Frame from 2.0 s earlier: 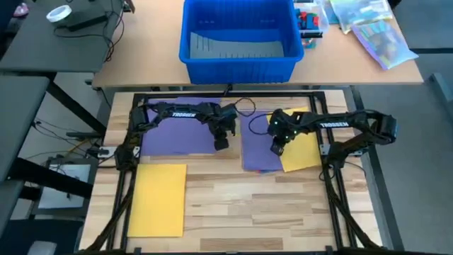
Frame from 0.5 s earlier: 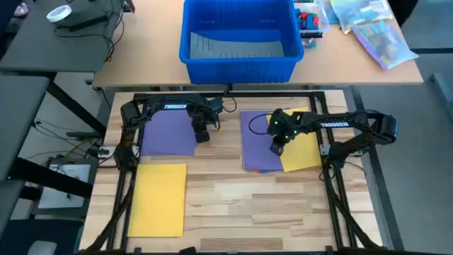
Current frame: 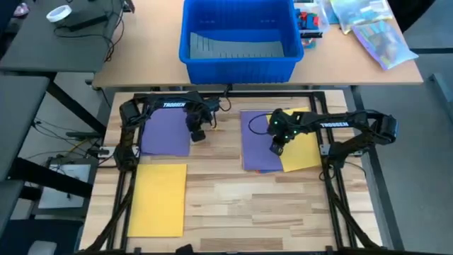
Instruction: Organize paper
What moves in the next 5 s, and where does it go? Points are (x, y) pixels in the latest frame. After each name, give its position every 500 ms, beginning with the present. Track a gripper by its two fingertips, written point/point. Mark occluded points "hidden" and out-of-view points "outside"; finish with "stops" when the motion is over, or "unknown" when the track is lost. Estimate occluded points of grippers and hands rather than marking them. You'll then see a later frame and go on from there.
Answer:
left gripper: (190, 128)/(190, 125) (195, 126)/(195, 123) (194, 125)/(193, 122) (195, 123)/(195, 120) (204, 123)/(203, 120) (222, 125)/(221, 121) (235, 131)/(236, 128) (243, 140)/(244, 136) (247, 142)/(248, 139) (250, 144)/(251, 140) (248, 146)/(249, 142)
right gripper: (284, 141)/(283, 137) (284, 141)/(283, 137) (284, 141)/(283, 137) (284, 141)/(283, 137) (284, 141)/(283, 137) (282, 135)/(281, 132) (281, 127)/(281, 124) (284, 130)/(283, 126) (283, 133)/(283, 130) stops

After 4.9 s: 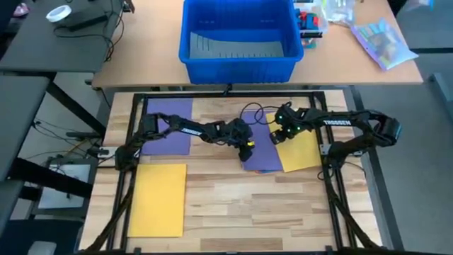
purple paper sheet: (265, 140) (256, 142) (241, 141) (239, 141) (239, 141) (230, 141) (229, 141) (229, 141) (229, 141) (228, 139) (210, 130)
left gripper: (250, 146)/(251, 142) (241, 146)/(241, 142) (224, 142)/(225, 139) (229, 140)/(229, 136) (225, 144)/(226, 140) (217, 144)/(218, 140) (229, 140)/(229, 136) (229, 142)/(230, 138) (230, 143)/(231, 140) (231, 145)/(231, 141) (216, 136)/(216, 133)
right gripper: (283, 135)/(282, 132) (285, 137)/(284, 133) (285, 137)/(284, 133) (277, 140)/(277, 137) (276, 142)/(275, 139) stops

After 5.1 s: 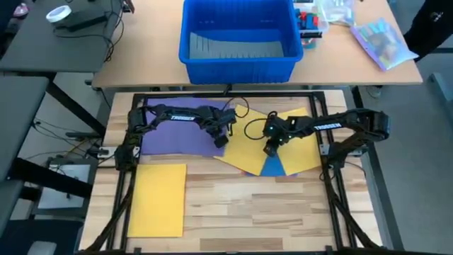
purple paper sheet: (206, 128) (200, 127) (194, 126) (191, 126) (185, 125) (172, 125) stops
left gripper: (212, 134)/(212, 130) (210, 133)/(210, 129) (208, 132)/(208, 128) (209, 129)/(209, 125) (204, 129)/(204, 125) (193, 128)/(193, 125) (202, 125)/(202, 121) (222, 123)/(226, 118) (224, 127)/(233, 118) (224, 130)/(234, 120) (226, 132)/(234, 124)

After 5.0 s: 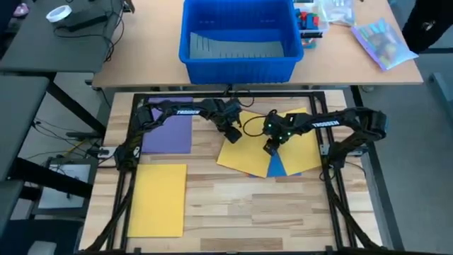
left gripper: (226, 132)/(234, 124) (226, 133)/(232, 127) (226, 134)/(229, 130) (222, 135)/(225, 131) (223, 134)/(226, 130) (223, 142)/(225, 138) (224, 148)/(226, 145) stops
right gripper: (280, 143)/(279, 140) (280, 143)/(279, 140) (280, 143)/(279, 140) (282, 143)/(281, 139) (282, 143)/(281, 139) (279, 148)/(277, 140) (276, 156)/(274, 144) (275, 158)/(273, 145) (271, 159)/(269, 147) (268, 158)/(267, 146) (267, 157)/(266, 146)

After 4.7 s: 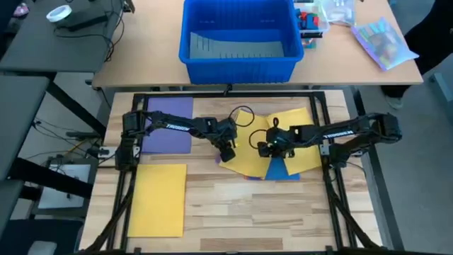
purple paper sheet: (250, 142) (250, 142) (246, 143) (240, 143) (238, 144) (240, 145) (240, 145) (240, 147) stops
left gripper: (224, 149)/(226, 146) (224, 149)/(226, 146) (223, 147)/(225, 143) (221, 143)/(223, 139) (217, 135)/(220, 131) (214, 130)/(216, 124) (219, 125)/(221, 118) (225, 120)/(230, 104) (225, 116)/(229, 89) (227, 120)/(228, 103) (227, 122)/(226, 114)
right gripper: (268, 157)/(266, 145) (267, 157)/(266, 146) (263, 155)/(261, 147) (257, 152)/(254, 148) (257, 147)/(255, 142) (261, 138)/(259, 131) (261, 137)/(259, 130) (261, 140)/(259, 133) (261, 141)/(259, 133) (261, 141)/(259, 133) (262, 138)/(261, 130)

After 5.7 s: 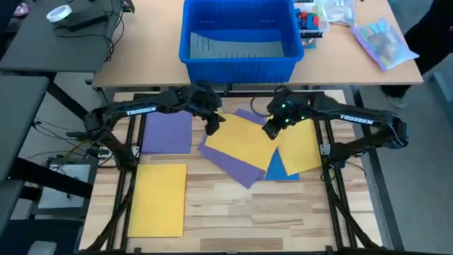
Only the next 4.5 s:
yellow paper sheet: (242, 142) (231, 142) (229, 142) (241, 140) (252, 137) (236, 145) (198, 167) (166, 175) (158, 185) (160, 191)
left gripper: (225, 120)/(224, 118) (226, 127)/(225, 125) (230, 124)/(225, 118) (217, 124)/(215, 110) (200, 125)/(200, 106) (181, 146)/(179, 139) (169, 157)/(168, 152) stops
right gripper: (265, 130)/(265, 121) (255, 131)/(257, 120) (251, 135)/(253, 123) (253, 133)/(255, 126) (256, 132)/(258, 130) (234, 143)/(236, 141) (190, 164)/(191, 162) (165, 174)/(166, 172) (162, 186)/(164, 183) (166, 192)/(167, 189)

